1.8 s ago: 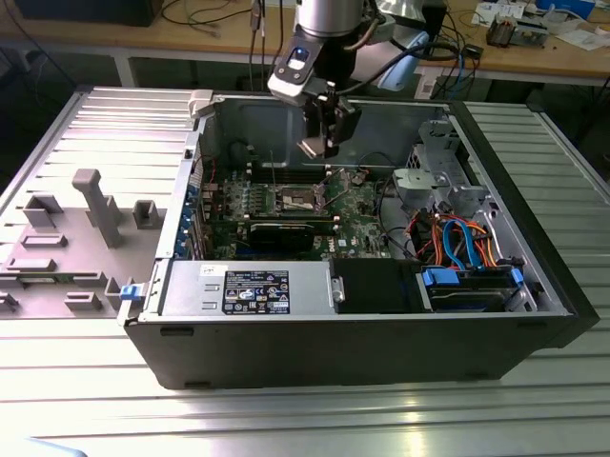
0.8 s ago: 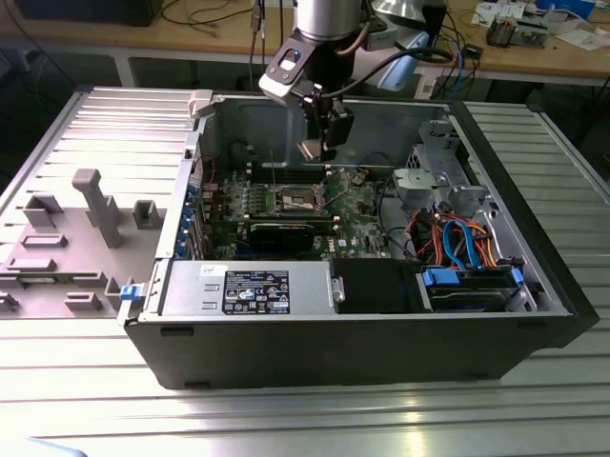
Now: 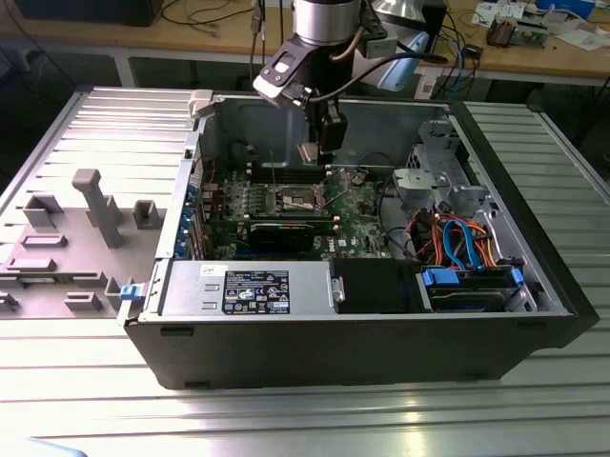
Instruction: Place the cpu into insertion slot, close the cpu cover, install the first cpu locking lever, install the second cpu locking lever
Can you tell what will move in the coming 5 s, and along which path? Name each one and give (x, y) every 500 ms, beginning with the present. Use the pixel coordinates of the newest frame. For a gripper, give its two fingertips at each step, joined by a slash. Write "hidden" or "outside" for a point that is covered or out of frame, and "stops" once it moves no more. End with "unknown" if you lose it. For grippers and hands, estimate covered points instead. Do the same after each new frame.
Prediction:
square silver CPU: (312, 152) (312, 153) (312, 153) (312, 154) (312, 154) (312, 157) (310, 159) (306, 163) (306, 166) (305, 169) (305, 171)
gripper: (322, 172)/(314, 153) (321, 173)/(315, 154) (321, 173)/(315, 154) (321, 173)/(315, 154) (321, 173)/(315, 154) (320, 176)/(314, 158) (318, 180)/(315, 161) (312, 183)/(309, 164) (310, 187)/(310, 168) (309, 190)/(309, 171) (308, 192)/(308, 173)

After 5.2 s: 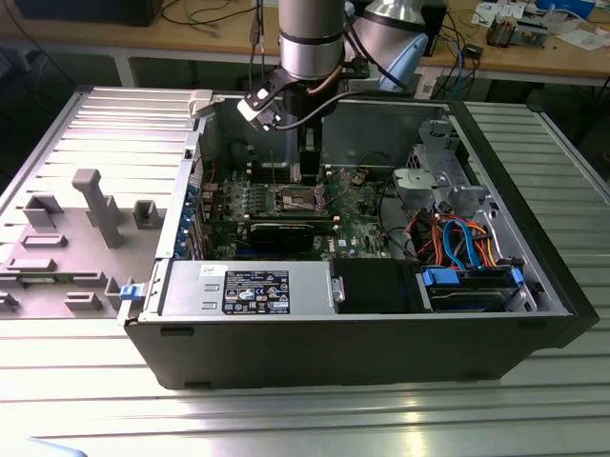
square silver CPU: (304, 172) (302, 175) (302, 175) (302, 175) (302, 175) (302, 177) (301, 179) (300, 180) (300, 182) (300, 185) (299, 188)
gripper: (307, 193)/(307, 174) (306, 196)/(305, 178) (306, 196)/(305, 178) (306, 196)/(305, 178) (306, 196)/(305, 178) (306, 196)/(305, 178) (306, 197)/(305, 178) (304, 200)/(303, 181) (301, 202)/(300, 184) (301, 204)/(300, 186) (301, 208)/(300, 189)

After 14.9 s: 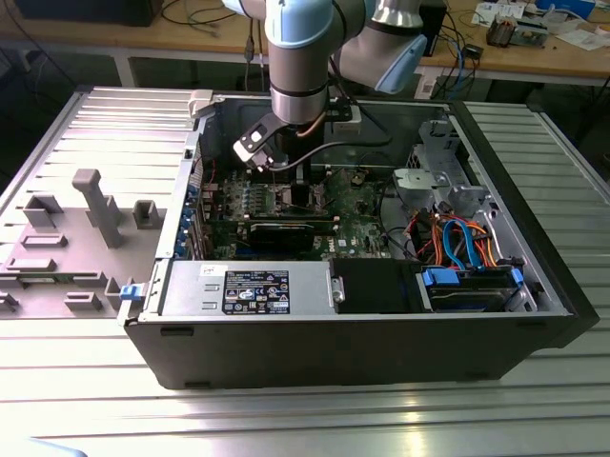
gripper: (298, 219)/(297, 198) (298, 215)/(298, 194) (298, 210)/(298, 193) (298, 202)/(298, 199) (298, 200)/(298, 200) (298, 200)/(298, 200) (298, 200)/(298, 200) (298, 200)/(298, 199) (296, 195)/(296, 194) (295, 194)/(295, 193) (295, 189)/(295, 189)

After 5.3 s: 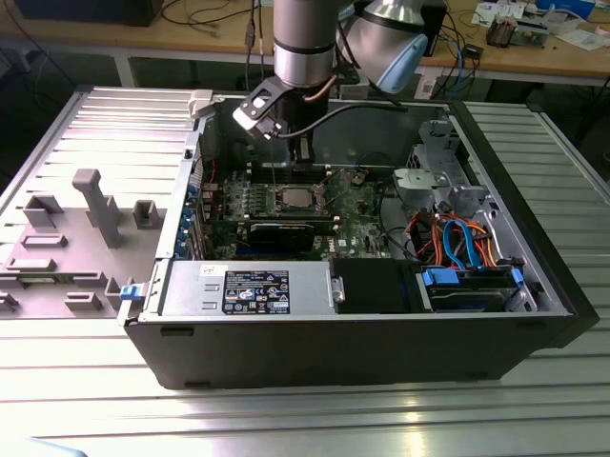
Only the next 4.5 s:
gripper: (296, 186)/(296, 186) (296, 179)/(296, 179) (296, 178)/(296, 178) (304, 179)/(304, 178) (317, 180)/(317, 180) (319, 179)/(319, 179) (325, 178)/(325, 178) (337, 179)/(337, 178) (342, 179)/(342, 179) (342, 179)/(342, 179)

